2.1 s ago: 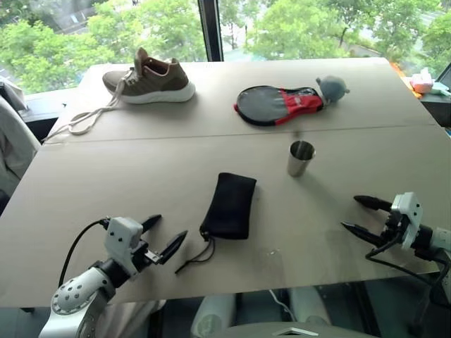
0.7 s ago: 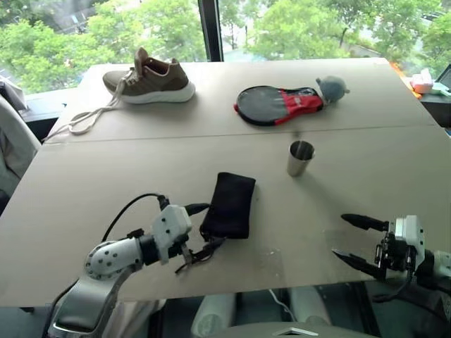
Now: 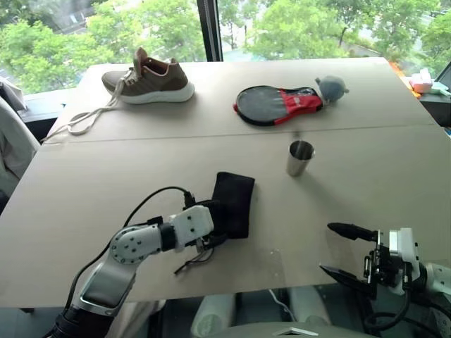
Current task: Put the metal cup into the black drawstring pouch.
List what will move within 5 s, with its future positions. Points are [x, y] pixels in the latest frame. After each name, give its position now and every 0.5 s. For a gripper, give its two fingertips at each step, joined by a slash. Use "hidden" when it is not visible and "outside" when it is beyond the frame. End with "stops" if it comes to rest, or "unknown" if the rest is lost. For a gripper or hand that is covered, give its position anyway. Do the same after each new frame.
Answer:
black drawstring pouch: [229, 206] [231, 195] [227, 166] [229, 153] [237, 149] [244, 146] [243, 137] [238, 118] [237, 102] [237, 106] [237, 120]
metal cup: [300, 158] [300, 158] [300, 158] [303, 160] [303, 156] [283, 128] [272, 147] [263, 139] [266, 118] [265, 112] hidden
left gripper: [224, 205]/[233, 232] [224, 208]/[227, 213] [222, 168]/[225, 172] [223, 149]/[227, 153] [231, 142]/[234, 145] [242, 137]/[245, 141] [252, 130]/[254, 134] [261, 123]/[263, 127] [266, 122]/[268, 126] stops
right gripper: [327, 225]/[319, 265] [325, 215]/[316, 256] [321, 153]/[302, 187] [310, 143]/[296, 169] [299, 150]/[290, 166] [275, 125]/[262, 140] [259, 143]/[252, 158] [254, 135]/[247, 149] [259, 114]/[254, 123] [260, 109]/[255, 118] [249, 127]/[243, 138]

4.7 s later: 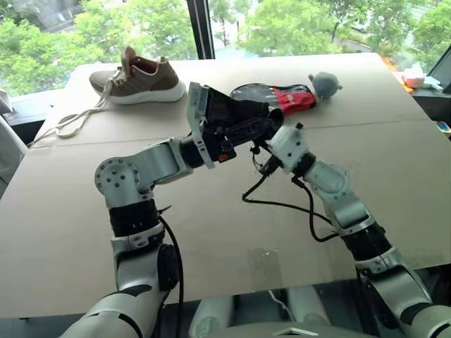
black drawstring pouch: [236, 113] [238, 125] [244, 118] [250, 130] [248, 142] [250, 140] [253, 136] [252, 135] [253, 140] [266, 150] [275, 155]
metal cup: [261, 115] hidden [273, 120] [268, 124] [264, 141] [267, 142] [268, 135] hidden hidden hidden hidden
left gripper: [271, 120]/[273, 125] [267, 127]/[269, 131] [266, 130]/[268, 134] [266, 136]/[268, 140] [271, 124]/[273, 128] [272, 121]/[274, 125] [276, 120]/[278, 124] [278, 124]/[280, 128] [276, 125]/[278, 129] [280, 134]/[283, 138] [283, 134]/[285, 138]
right gripper: [257, 113]/[251, 124] [244, 137]/[238, 147] [257, 125]/[252, 132] [260, 127]/[253, 139] [254, 143]/[249, 156] [256, 143]/[250, 157] [256, 136]/[250, 151] [245, 133]/[239, 146] [246, 132]/[240, 144] [261, 141]/[256, 154] [268, 145]/[264, 160]

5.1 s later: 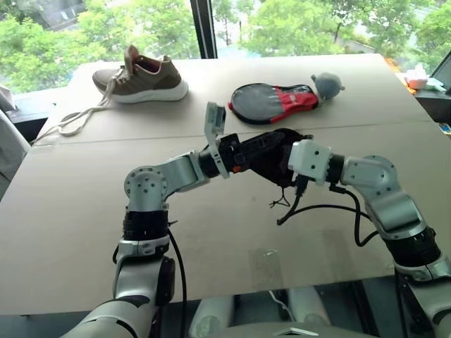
black drawstring pouch: [276, 156] [286, 149] [285, 150] [281, 147] [284, 143] [287, 142] [288, 142] [292, 142] [275, 137] [288, 144] [288, 157]
left gripper: [283, 133]/[285, 137] [283, 130]/[285, 134] [283, 129]/[285, 134] [284, 127]/[286, 132] [284, 122]/[286, 126] [285, 121]/[288, 125] [287, 121]/[289, 125] [285, 120]/[288, 124] [274, 118]/[277, 122] [282, 144]/[287, 149] [278, 92]/[289, 99]
right gripper: [269, 145]/[265, 161] [286, 130]/[276, 163] [293, 138]/[285, 163] [308, 186]/[304, 199] [288, 179]/[282, 187] [277, 177]/[272, 185] [273, 178]/[270, 186] [272, 180]/[271, 184] [302, 132]/[300, 138] [314, 36]/[311, 43] [299, 38]/[296, 46]

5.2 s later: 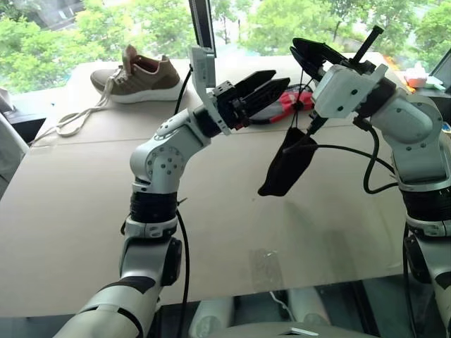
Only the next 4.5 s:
black drawstring pouch: [288, 163] [276, 148] [276, 157] [273, 147] [271, 156] [270, 157] [257, 171] [241, 186] [237, 181] [237, 181]
left gripper: [276, 71]/[290, 79] [287, 84]/[298, 96] [293, 97]/[299, 110] [293, 108]/[296, 114] [289, 124]/[293, 130] [288, 127]/[292, 134] [270, 158]/[275, 166] [236, 181]/[245, 191] [193, 175]/[204, 184] [176, 194]/[189, 204]
right gripper: [293, 39]/[290, 47] [280, 45]/[277, 54] [274, 48]/[271, 56] [287, 34]/[284, 40] [322, 0]/[320, 0] [331, 6]/[328, 8] [307, 54]/[301, 64] [306, 147]/[296, 170] [316, 175]/[307, 197] [322, 176]/[312, 196]

